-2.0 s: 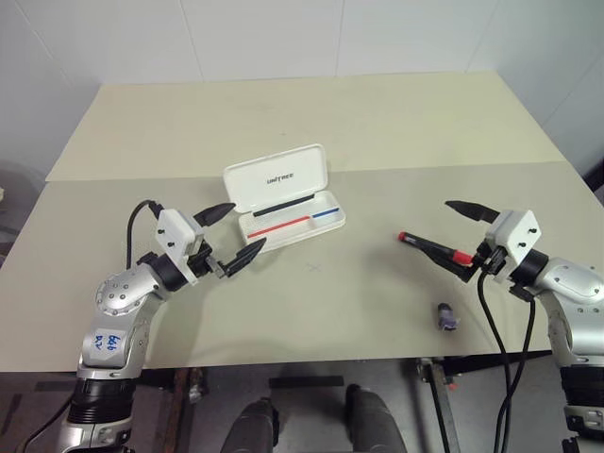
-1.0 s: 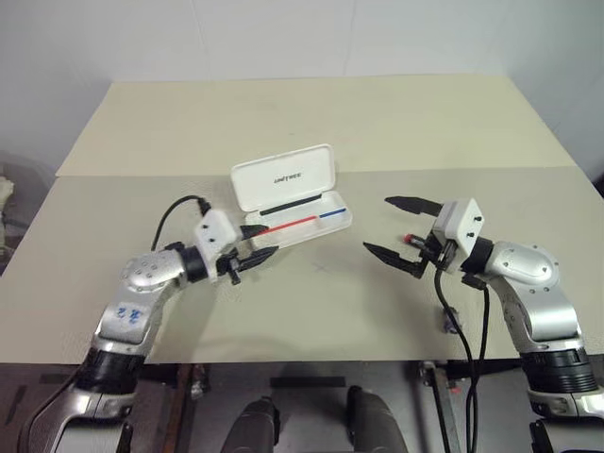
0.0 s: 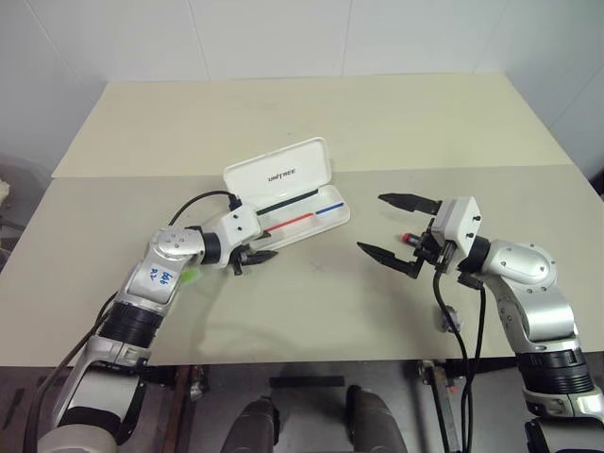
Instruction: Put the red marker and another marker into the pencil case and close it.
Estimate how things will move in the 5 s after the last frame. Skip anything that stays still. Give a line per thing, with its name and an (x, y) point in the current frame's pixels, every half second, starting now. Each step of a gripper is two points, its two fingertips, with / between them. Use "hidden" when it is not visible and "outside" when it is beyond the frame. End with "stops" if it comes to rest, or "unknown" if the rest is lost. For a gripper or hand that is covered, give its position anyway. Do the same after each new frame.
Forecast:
white pencil case: (287, 194) (292, 196) (317, 219) (317, 234) (315, 232) (315, 230) (316, 232) (315, 233) (312, 234) (305, 234) (300, 233)
small purple eraser: (450, 319) (452, 320) (451, 320) (449, 318) (449, 318) (449, 318) (450, 318) (450, 318) (447, 316) (440, 313) (433, 309)
left gripper: (271, 235)/(278, 253) (280, 240)/(285, 246) (295, 261)/(299, 269) (291, 277)/(293, 285) (295, 272)/(299, 294) (299, 268)/(304, 307) (303, 272)/(306, 316) (307, 270)/(311, 316) (291, 242)/(298, 294) (255, 239)/(262, 290) (244, 233)/(255, 284)
right gripper: (377, 196)/(357, 243) (381, 186)/(357, 233) (380, 185)/(357, 232) (381, 189)/(359, 234) (382, 189)/(360, 234) (384, 189)/(363, 233) (388, 189)/(368, 233) (399, 191)/(378, 233) (430, 223)/(415, 256) (430, 230)/(418, 257) (416, 243)/(411, 254)

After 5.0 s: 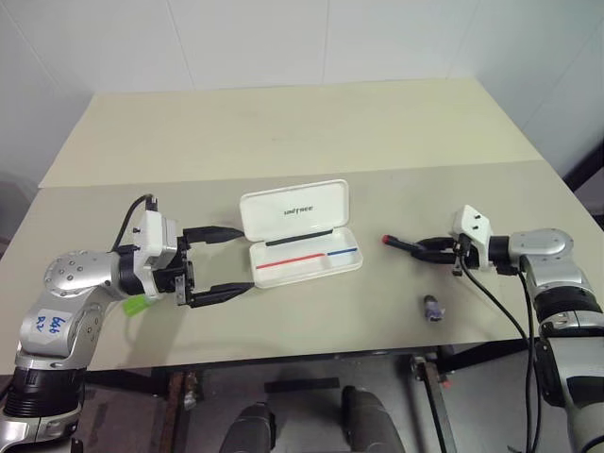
left gripper: (244, 233)/(255, 284) (228, 233)/(241, 280) (222, 243)/(235, 288) (223, 245)/(239, 290) (225, 245)/(242, 291) (167, 273)/(192, 311) (116, 284)/(144, 317) (142, 286)/(162, 310) (144, 290)/(158, 302) (185, 282)/(194, 299) (231, 272)/(240, 289)
right gripper: (416, 243)/(411, 254) (381, 234)/(380, 246) (314, 242)/(316, 254) (300, 235)/(305, 255) (281, 225)/(294, 270) (343, 227)/(348, 275) (364, 225)/(364, 271) (361, 221)/(361, 269) (361, 224)/(361, 273) (361, 226)/(361, 275) (368, 233)/(363, 281)

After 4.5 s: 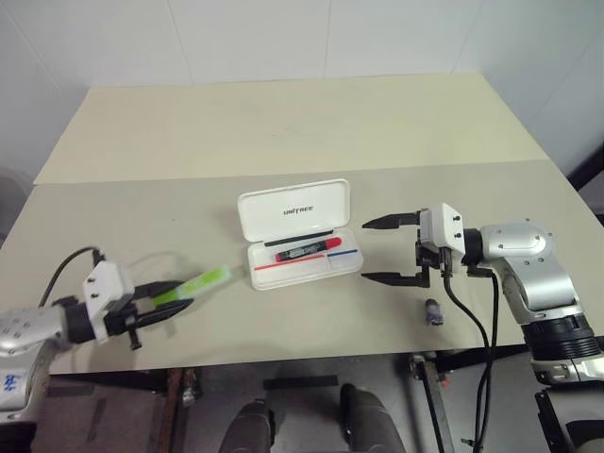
small purple eraser: (433, 312) (436, 314) (438, 315) (438, 314) (438, 314) (441, 315) (439, 314) (433, 310) (419, 297) (379, 256) (350, 247)
left gripper: (185, 282)/(194, 299) (231, 272)/(240, 289) (278, 262)/(285, 279) (289, 257)/(297, 280) (292, 253)/(301, 295) (296, 256)/(302, 307) (307, 256)/(312, 310) (305, 251)/(309, 304) (297, 251)/(302, 303) (278, 253)/(288, 302) (256, 259)/(271, 305)
right gripper: (361, 226)/(361, 275) (368, 233)/(363, 281) (374, 239)/(366, 287) (376, 241)/(367, 288) (378, 241)/(367, 289) (403, 257)/(388, 300) (455, 284)/(421, 310) (446, 298)/(415, 308) (420, 287)/(408, 292) (374, 249)/(368, 259) (344, 239)/(341, 253)

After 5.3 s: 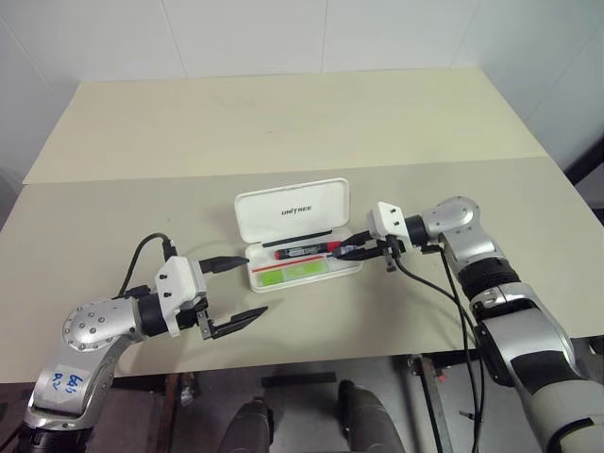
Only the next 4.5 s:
white pencil case: (298, 235) (295, 235) (296, 234) (296, 234) (297, 233) (303, 234) (308, 243) (312, 249) stops
left gripper: (250, 260)/(268, 307) (252, 253)/(270, 300) (244, 248)/(263, 292) (237, 245)/(250, 272) (220, 236)/(223, 239) (222, 217)/(225, 219) (256, 212)/(258, 214) (289, 213)/(291, 216) (298, 237)/(300, 241) (303, 253)/(304, 257)
right gripper: (339, 244)/(336, 258) (333, 236)/(339, 268) (359, 227)/(360, 266) (386, 221)/(381, 264) (402, 220)/(392, 263) (404, 219)/(391, 262) (407, 227)/(395, 270) (410, 234)/(397, 276) (405, 231)/(390, 274) (403, 231)/(386, 274)

